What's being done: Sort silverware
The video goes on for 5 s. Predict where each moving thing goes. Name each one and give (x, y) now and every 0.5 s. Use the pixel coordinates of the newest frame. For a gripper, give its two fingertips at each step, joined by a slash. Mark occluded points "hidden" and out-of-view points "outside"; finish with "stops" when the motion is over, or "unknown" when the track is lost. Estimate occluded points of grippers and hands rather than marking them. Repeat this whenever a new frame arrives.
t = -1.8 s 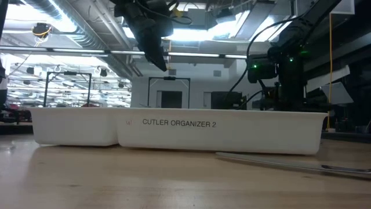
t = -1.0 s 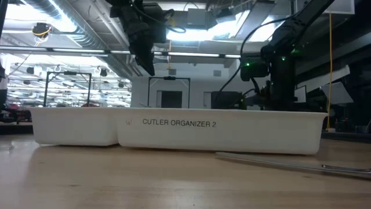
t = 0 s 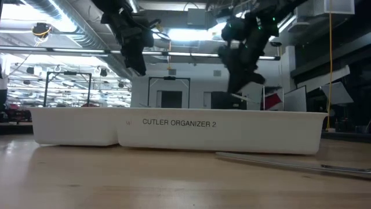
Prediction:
silver table knife: (241, 98) (224, 105) hidden hidden hidden hidden hidden hidden hidden hidden hidden
silver fork: hidden hidden hidden hidden hidden hidden hidden hidden (188, 69) (192, 95) (185, 115)
robot's left gripper: (143, 75)/(144, 71) (142, 75)/(143, 72) (142, 75)/(143, 72) (147, 74)/(147, 71) (175, 95)/(175, 94) (169, 134)/(169, 134) (166, 136)/(166, 136) (169, 109)/(169, 109) (190, 73)/(190, 73) (214, 86)/(214, 85) (209, 127)/(209, 127)
robot's right gripper: (229, 92)/(230, 93) (208, 88)/(209, 89) (211, 113)/(211, 113) (216, 114)/(217, 115) (230, 68)/(231, 69) (246, 51)/(247, 54) (246, 47)/(247, 51) (252, 29)/(254, 36) outside/(277, 12) outside outside

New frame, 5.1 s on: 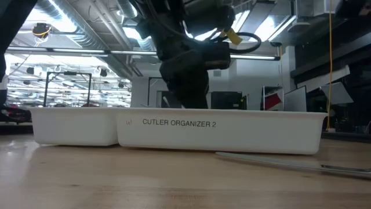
robot's left gripper: (209, 128)/(209, 128) (212, 108)/(213, 106) (213, 65)/(213, 60) (174, 39)/(171, 31) (149, 26)/(143, 16) (135, 19)/(128, 8) (134, 19)/(126, 8) (130, 21)/(122, 11) (127, 23)/(118, 13) (122, 20)/(114, 11) outside

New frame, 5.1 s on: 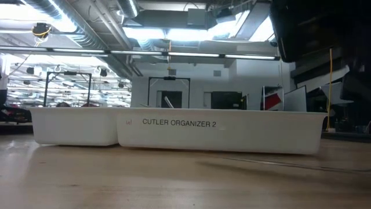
silver table knife: (313, 164) (254, 115) (195, 65) (194, 72) (204, 88) hidden hidden hidden hidden hidden hidden
robot's left gripper: outside outside outside outside (105, 3)/outside (107, 10)/(107, 6) (107, 12)/(107, 8) (107, 12)/(107, 9) (107, 12)/(107, 8) (103, 3)/outside (89, 13)/(88, 7)
robot's right gripper: outside (259, 117)/(261, 124) (177, 51)/(179, 57) (211, 75)/(211, 76) (209, 86)/(209, 87) (217, 116)/(216, 116) (219, 126)/(219, 125) (221, 126)/(220, 125) (214, 89)/(215, 91) (221, 19)/(221, 23) outside

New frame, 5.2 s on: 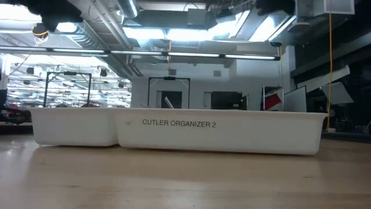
robot's left gripper: (84, 20)/(82, 14) (84, 22)/(82, 16) (83, 19)/(79, 13) (88, 25)/(82, 18) (95, 50)/(90, 44) stops
robot's right gripper: (257, 5)/(259, 12) (259, 26)/(259, 34) (268, 45)/(267, 54) (272, 60)/(270, 69) (282, 62)/(278, 72) (294, 61)/(290, 70) (290, 65)/(288, 73) stops

